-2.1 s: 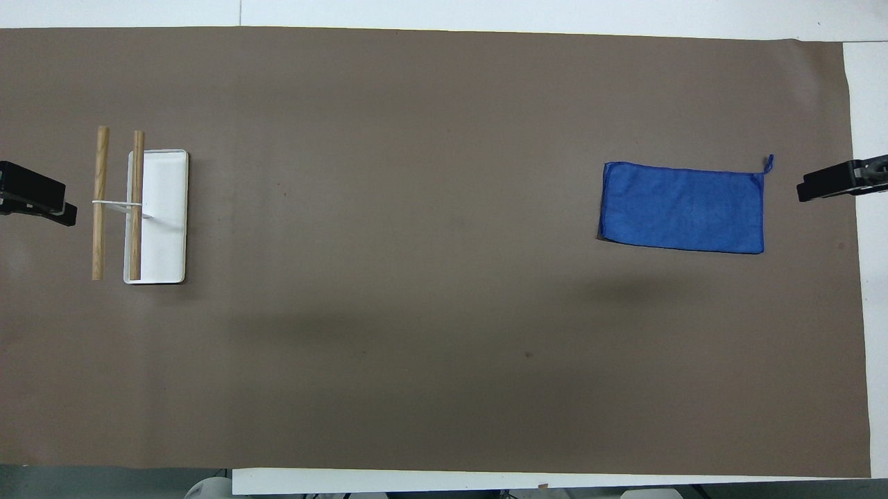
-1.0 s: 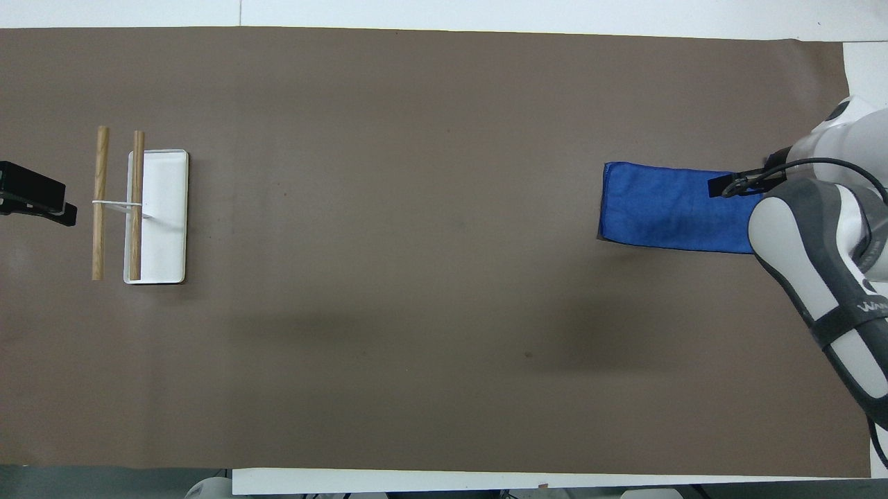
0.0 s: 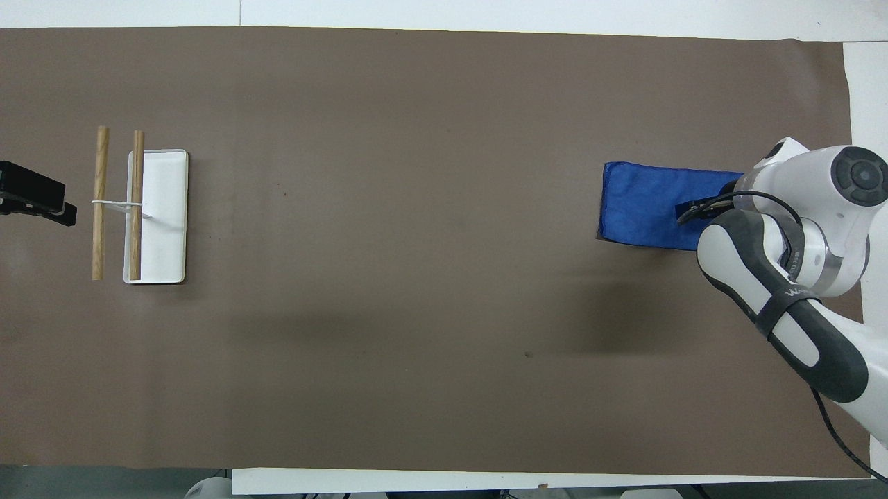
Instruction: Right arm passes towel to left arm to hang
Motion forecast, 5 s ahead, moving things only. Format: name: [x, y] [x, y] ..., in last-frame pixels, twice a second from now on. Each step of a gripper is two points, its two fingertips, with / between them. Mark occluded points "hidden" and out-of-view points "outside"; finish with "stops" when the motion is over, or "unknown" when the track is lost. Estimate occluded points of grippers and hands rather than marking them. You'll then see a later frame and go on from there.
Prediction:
blue towel: [683, 208] [681, 207] [652, 215] [563, 230] [448, 223] [337, 215] [274, 226] [269, 236] [276, 237] [280, 237] [294, 221]
robot's left gripper: [67, 215]/outside [67, 215]/outside [67, 215]/outside [67, 215]/outside [94, 215]/[28, 241] [192, 162]/[171, 230] [249, 160]/[247, 229] [293, 165]/[286, 230] [308, 193]/[304, 217] [305, 202]/[305, 205] [301, 191]/[301, 193]
robot's right gripper: [719, 205]/[680, 210] [700, 207]/[698, 207] [687, 206]/[684, 206] [575, 205]/[572, 203] [482, 201]/[480, 199] [366, 192]/[365, 188] [314, 213]/[314, 209] [306, 220]/[306, 217] [307, 220]/[306, 217] [307, 221]/[307, 215] [330, 233]/[318, 177]

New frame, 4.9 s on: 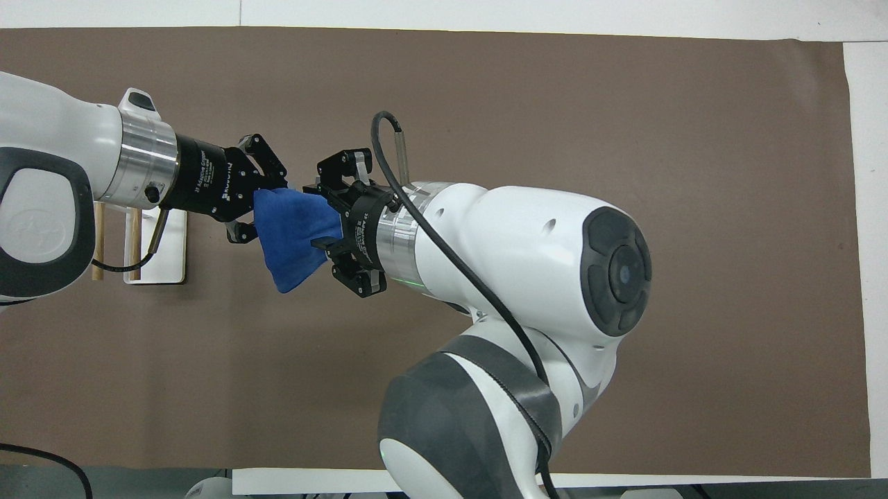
blue towel: [297, 234] [282, 171] [220, 157] [129, 158] [93, 164] [100, 174] [110, 184] [115, 187] [131, 187] stops
robot's left gripper: [304, 198]/[303, 201] [263, 147]/[263, 150] [193, 133]/[194, 135] [92, 130]/[93, 133] [31, 129]/[32, 132] [36, 152]/[37, 154] [48, 166]/[53, 175] outside/[2, 184] outside [40, 99]/outside [120, 202]/[47, 209]
robot's right gripper: [320, 233]/[313, 187] [436, 198]/[394, 145] [692, 192]/[633, 185] [841, 222]/[768, 222] [832, 223]/[760, 222] stops

